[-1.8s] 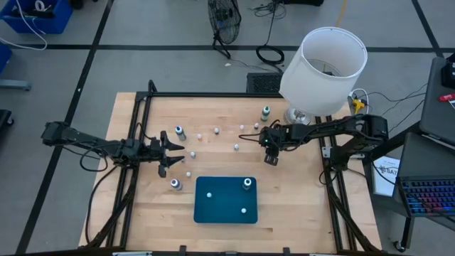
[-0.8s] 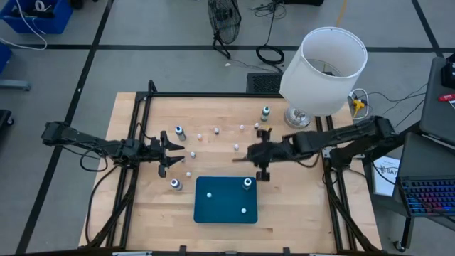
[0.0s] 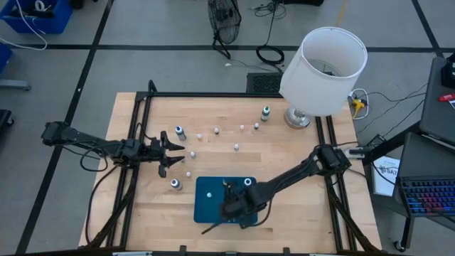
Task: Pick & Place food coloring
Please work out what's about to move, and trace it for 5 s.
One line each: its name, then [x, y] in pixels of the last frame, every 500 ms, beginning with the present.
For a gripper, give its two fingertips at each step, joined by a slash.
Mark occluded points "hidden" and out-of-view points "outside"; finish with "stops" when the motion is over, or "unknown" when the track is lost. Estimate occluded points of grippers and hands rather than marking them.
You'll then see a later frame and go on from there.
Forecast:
table lamp with white shade: [323, 75] [323, 75] [323, 75] [323, 75] [323, 75] [328, 70] [341, 64] [343, 67] [338, 72] [328, 78] [328, 71]
robot's right gripper: [232, 206]/[231, 203] [233, 208]/[232, 205] [235, 211]/[232, 204] [243, 195]/[241, 188] [263, 140]/[266, 133] [265, 111]/[270, 102] [267, 105]/[273, 98] [257, 112]/[262, 104] [251, 120]/[256, 112] [256, 131]/[261, 124] [268, 140]/[274, 135]

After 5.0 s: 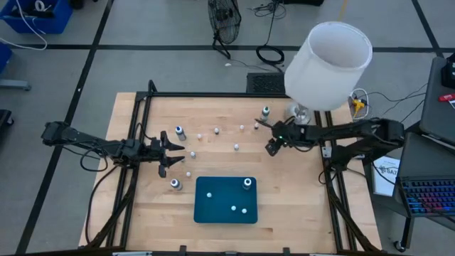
green food coloring bottle: [265, 114] [265, 114] [265, 114] [265, 114] [265, 114] [265, 114] [265, 114] [265, 114] [265, 114] [265, 113] [256, 119]
robot's right gripper: [268, 140]/[274, 135] [275, 129]/[281, 125] [272, 124]/[279, 119] [266, 119]/[273, 115] [265, 115]/[272, 110] [263, 112]/[270, 107] [264, 112]/[271, 107] [262, 111]/[269, 106] [263, 110]/[268, 107] [264, 110]/[266, 107] [254, 118]/[256, 115]

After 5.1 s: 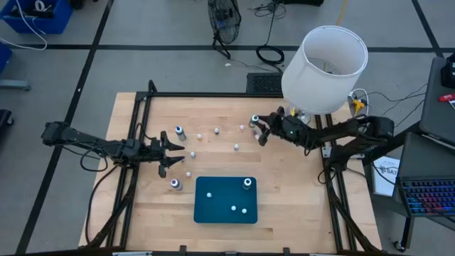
green food coloring bottle: [254, 121] [245, 140] [232, 170] [221, 189] [217, 190] [217, 186] stops
small white-capped food coloring bottle: [256, 134] hidden [247, 149] [247, 149] [247, 149] [247, 149] [247, 149] [247, 149] [247, 149] [247, 149] hidden
robot's right gripper: [253, 119]/[256, 116] [249, 132]/[251, 128] [233, 169]/[233, 164] [220, 193]/[219, 189] [216, 189]/[216, 185] [217, 185]/[216, 181] [218, 186]/[217, 177] [232, 165]/[234, 155] [249, 151]/[253, 143] [249, 150]/[253, 143] [246, 152]/[249, 146]

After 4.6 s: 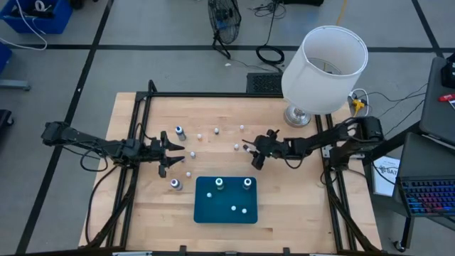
small white-capped food coloring bottle: [247, 149] hidden hidden hidden [255, 146] [255, 170] [255, 171] [254, 170] stops
robot's left gripper: [186, 148]/[186, 157] [186, 148]/[186, 157] [186, 148]/[186, 157] [186, 148]/[186, 157] [186, 148]/[186, 157] [185, 145]/[185, 154] [183, 136]/[184, 144] [213, 135]/[216, 144] [244, 156]/[244, 166] [251, 162]/[251, 172] [255, 161]/[254, 171]
robot's right gripper: [248, 150]/[252, 143] [246, 152]/[249, 146] [246, 150]/[248, 145] [247, 150]/[248, 148] [253, 147]/[254, 144] [254, 170]/[254, 167] [255, 172]/[254, 169] [252, 169]/[252, 166] stops

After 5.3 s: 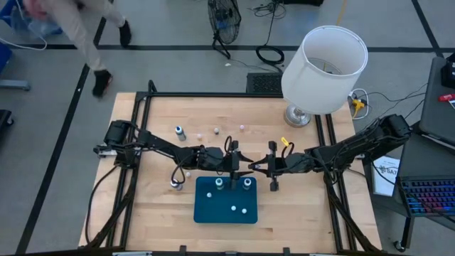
small white-capped food coloring bottle: [253, 166] [253, 166] [253, 166] [253, 165] [248, 161] [240, 153] stops
robot's left gripper: [254, 162]/[254, 171] [254, 160]/[254, 170] [254, 161]/[254, 170] [253, 164]/[253, 168] [246, 160]/[246, 163] [236, 152]/[236, 155] stops
robot's right gripper: [252, 167]/[252, 164] [252, 167]/[252, 164] [252, 167]/[252, 164] [253, 168]/[253, 163] [254, 167]/[254, 161] [254, 150]/[256, 144] [242, 153]/[243, 146] [240, 155]/[241, 147] [240, 155]/[241, 145] [232, 155]/[232, 146] [235, 154]/[236, 145]

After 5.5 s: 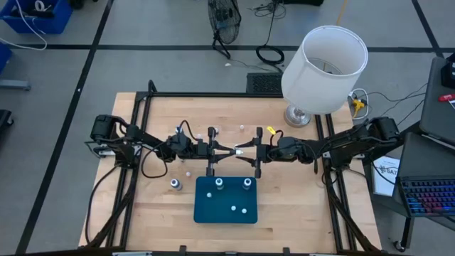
small white-capped food coloring bottle: [237, 151] [237, 152] [236, 157] [242, 183] hidden hidden hidden hidden [237, 193] stops
robot's left gripper: [234, 151]/[234, 153] [234, 151]/[234, 154] [233, 148]/[233, 157] [217, 132]/[219, 144] [214, 128]/[217, 139] [214, 129]/[217, 140] stops
robot's right gripper: [235, 154]/[236, 146] [235, 154]/[236, 148] [237, 161]/[237, 159] [241, 181]/[240, 179] [234, 186]/[233, 184] [238, 190]/[237, 188] [240, 191]/[239, 190] [240, 195]/[236, 189] [232, 196]/[228, 188] [243, 168]/[241, 159] [251, 130]/[253, 124]

